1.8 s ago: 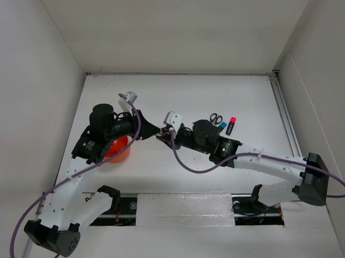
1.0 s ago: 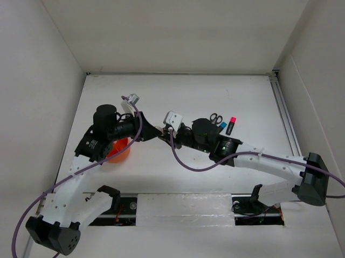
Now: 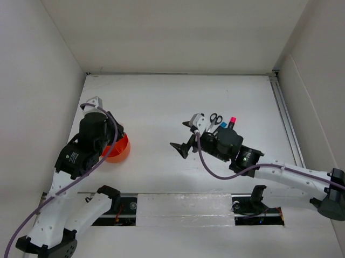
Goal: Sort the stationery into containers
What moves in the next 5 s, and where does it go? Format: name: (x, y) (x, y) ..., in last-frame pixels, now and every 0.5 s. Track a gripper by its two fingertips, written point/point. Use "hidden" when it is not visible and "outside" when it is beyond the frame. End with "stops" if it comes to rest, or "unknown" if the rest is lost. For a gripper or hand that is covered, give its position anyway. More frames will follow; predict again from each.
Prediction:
small pale pink stapler: (120, 127) hidden hidden hidden hidden (99, 142) (100, 143) (101, 143) stops
robot's left gripper: (117, 129)/(121, 127) (99, 132)/(103, 128) (96, 97)/(99, 93) (73, 127)/(76, 123) (88, 133)/(91, 130) (94, 140)/(98, 137) (97, 142)/(100, 139) (98, 141)/(101, 138) (99, 141)/(103, 138) stops
robot's right gripper: (170, 143)/(182, 123) (174, 148)/(184, 128) (174, 149)/(184, 129) (173, 151)/(183, 130) (182, 152)/(191, 130) (188, 154)/(196, 130) (192, 155)/(200, 130) (192, 157)/(200, 132) (192, 159)/(199, 134) (196, 162)/(202, 135) (196, 163)/(202, 137)

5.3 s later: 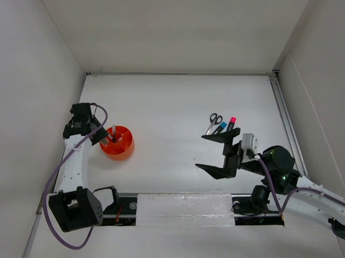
robot's left gripper: (100, 139)/(104, 136) (101, 140)/(105, 137) (99, 140)/(106, 135) (93, 146)/(110, 132) (91, 139)/(108, 124) (90, 139)/(107, 127) (100, 136)/(118, 124) (110, 126)/(129, 116) (120, 109)/(138, 100) (139, 112)/(157, 107) (142, 117)/(159, 113)
robot's right gripper: (195, 164)/(201, 137) (195, 164)/(200, 137) (195, 163)/(200, 137) (179, 158)/(187, 135) (176, 130)/(192, 117) (206, 108)/(225, 110) (225, 112)/(242, 119) (228, 115)/(244, 122) (229, 119)/(245, 126) (231, 124)/(245, 131) (230, 123)/(242, 127)

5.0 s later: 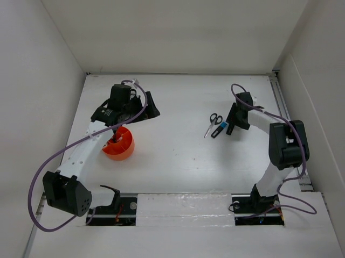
pink-capped black highlighter: (231, 126) (233, 127) (228, 126) (214, 124) (200, 121) (181, 128) (175, 130) (172, 129) (172, 128) (170, 129) (165, 126)
robot's left gripper: (142, 117)/(159, 113) (142, 117)/(160, 113) (142, 117)/(159, 113) (149, 118)/(165, 115) (160, 114)/(173, 113) (162, 119)/(173, 118) (165, 119)/(172, 118) (166, 120)/(171, 119) (167, 120)/(171, 119) (167, 120)/(169, 120) (166, 119)/(167, 119)
robot's right gripper: (230, 123)/(242, 127) (230, 125)/(240, 128) (233, 127)/(238, 128) (231, 126)/(236, 126) (198, 121)/(202, 119) (176, 128)/(180, 124) (169, 132)/(173, 128) (167, 127)/(171, 123) (167, 125)/(171, 121) (164, 127)/(169, 123) (163, 127)/(168, 123)

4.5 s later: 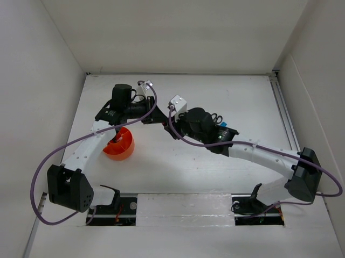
pink-capped black highlighter: (170, 130) (165, 126) (153, 119) (127, 120) (110, 136) (108, 145) (109, 146) (111, 148) (113, 150) stops
robot's left gripper: (167, 120)/(169, 120) (166, 119)/(167, 119) (159, 116)/(160, 116) (122, 110)/(124, 109) (102, 131)/(104, 129) (101, 143)/(102, 141) (103, 144)/(104, 142) (103, 144)/(105, 142) (102, 148)/(107, 140) (93, 146)/(105, 126) (113, 131)/(132, 122)
robot's right gripper: (164, 127)/(169, 123) (163, 127)/(168, 123) (165, 130)/(173, 121) (180, 132)/(190, 124) (183, 134)/(194, 125) (185, 138)/(195, 128) (186, 140)/(195, 130) (186, 143)/(195, 132) (187, 143)/(196, 132) (185, 129)/(203, 123) (223, 115)/(239, 123)

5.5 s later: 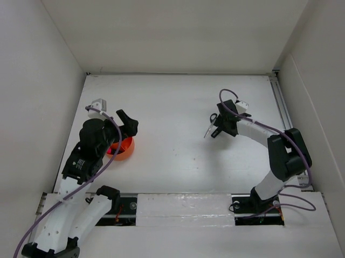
blue-capped black highlighter: (218, 130) (218, 130) (218, 130) (221, 131) (221, 129) (211, 126) (184, 137) (167, 144) (165, 142) (163, 142) (160, 141)
robot's left gripper: (118, 127)/(137, 121) (116, 126)/(135, 121) (116, 126)/(135, 121) (115, 126)/(134, 121) (114, 126)/(133, 121) (118, 127)/(137, 122) (137, 130)/(153, 129) (146, 134)/(160, 134) (149, 136)/(162, 136) (155, 136)/(159, 136) (157, 135)/(159, 136)
robot's right gripper: (220, 125)/(231, 131) (218, 124)/(229, 130) (218, 127)/(227, 132) (220, 129)/(225, 131) (220, 127)/(224, 129) (220, 130)/(225, 131) (168, 141)/(172, 137) (161, 149)/(165, 144) (158, 142)/(162, 138) (156, 143)/(160, 138) (156, 143)/(159, 138)

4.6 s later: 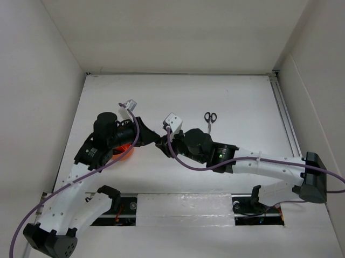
blue-capped black highlighter: (162, 142) (159, 141) (154, 139) (126, 137) hidden (112, 147) (115, 149) stops
robot's left gripper: (157, 136)/(159, 136) (156, 135)/(157, 135) (150, 131)/(151, 131) (121, 127)/(124, 126) (98, 137)/(100, 135) (100, 138)/(102, 136) (107, 144)/(108, 142) (106, 147)/(109, 142) (99, 149)/(112, 131) (98, 134)/(117, 121) (97, 132)/(116, 120)
robot's right gripper: (156, 143)/(160, 138) (155, 143)/(160, 137) (155, 143)/(168, 129) (167, 148)/(180, 134) (172, 150)/(186, 136) (175, 150)/(188, 136) (178, 151)/(191, 136) (177, 152)/(190, 136) (176, 132)/(193, 125) (207, 116)/(222, 118) (219, 114)/(228, 116)

